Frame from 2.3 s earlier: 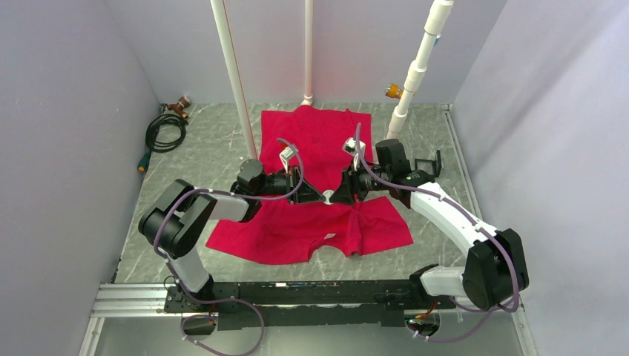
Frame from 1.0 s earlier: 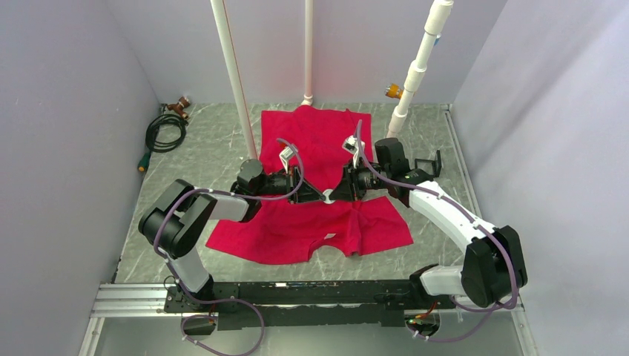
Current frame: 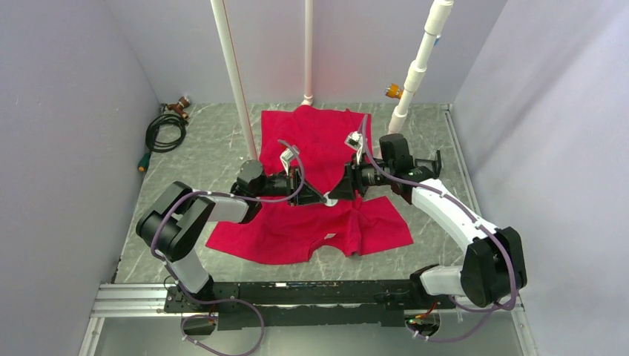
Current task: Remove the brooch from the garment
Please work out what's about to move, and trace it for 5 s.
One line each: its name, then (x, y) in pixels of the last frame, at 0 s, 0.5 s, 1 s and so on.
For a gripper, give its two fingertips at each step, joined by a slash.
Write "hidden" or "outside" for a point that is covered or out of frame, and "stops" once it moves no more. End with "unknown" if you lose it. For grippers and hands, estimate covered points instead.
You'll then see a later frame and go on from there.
round white brooch: (330, 199) (330, 197) (329, 197) (330, 198) (366, 186) (407, 176) hidden hidden hidden hidden hidden
robot's left gripper: (326, 200)/(326, 200) (326, 198)/(326, 198) (326, 198)/(326, 198) (326, 196)/(325, 201) (316, 187)/(318, 199) (314, 186)/(316, 199) (303, 181)/(309, 192) (299, 177)/(304, 189) stops
robot's right gripper: (328, 195)/(333, 189) (332, 194)/(334, 191) (333, 196)/(334, 195) (335, 196)/(335, 196) (367, 187)/(367, 187) (418, 179)/(418, 179) (433, 164)/(433, 164) stops

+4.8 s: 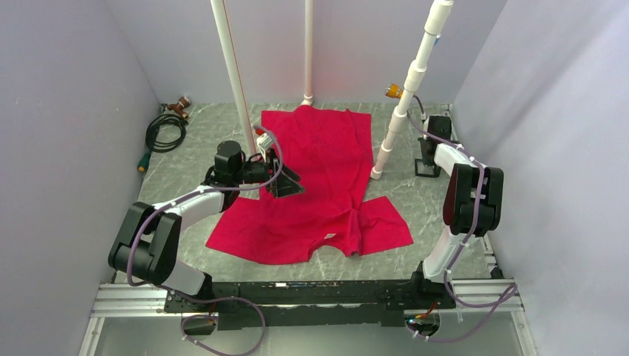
robot's left gripper: (300, 178)/(304, 189) (299, 179)/(304, 190) (300, 179)/(304, 190) (299, 182)/(304, 191) (288, 187)/(296, 203) (238, 198)/(248, 221) (213, 206)/(221, 221) (225, 210)/(228, 218) (207, 217)/(208, 218) (200, 219)/(204, 232) (277, 210)/(276, 231)
robot's right gripper: (433, 162)/(433, 162) (428, 164)/(433, 163) (419, 166)/(429, 165) (414, 158)/(427, 158) (424, 182)/(437, 180) (392, 214)/(401, 201) (383, 222)/(389, 210) (386, 216)/(389, 209) (402, 233)/(404, 223) (406, 244)/(410, 224) (408, 223)/(421, 205)

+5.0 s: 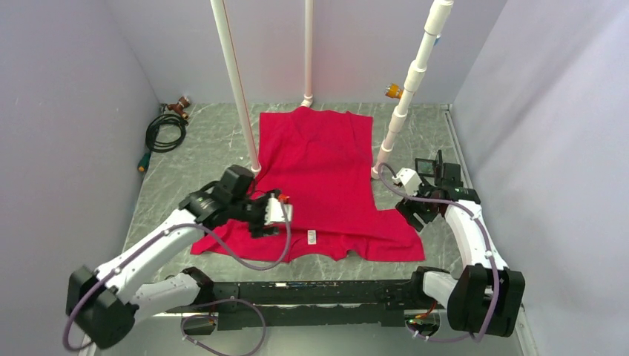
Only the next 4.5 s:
robot's left gripper: (281, 211)/(280, 231) (333, 255)/(327, 267) (342, 255)/(340, 260) (335, 276)/(334, 278) (308, 247)/(305, 254) (276, 256)/(274, 260) (276, 258)/(271, 269) (246, 206)/(251, 232) (185, 178)/(202, 188) (176, 189)/(199, 192)
robot's right gripper: (408, 223)/(422, 206) (404, 225)/(416, 215) (400, 227)/(410, 216) (401, 230)/(412, 219) (402, 230)/(412, 219) (402, 230)/(412, 219) (403, 229)/(414, 217) (407, 223)/(424, 203) (397, 195)/(419, 179) (404, 188)/(428, 184)

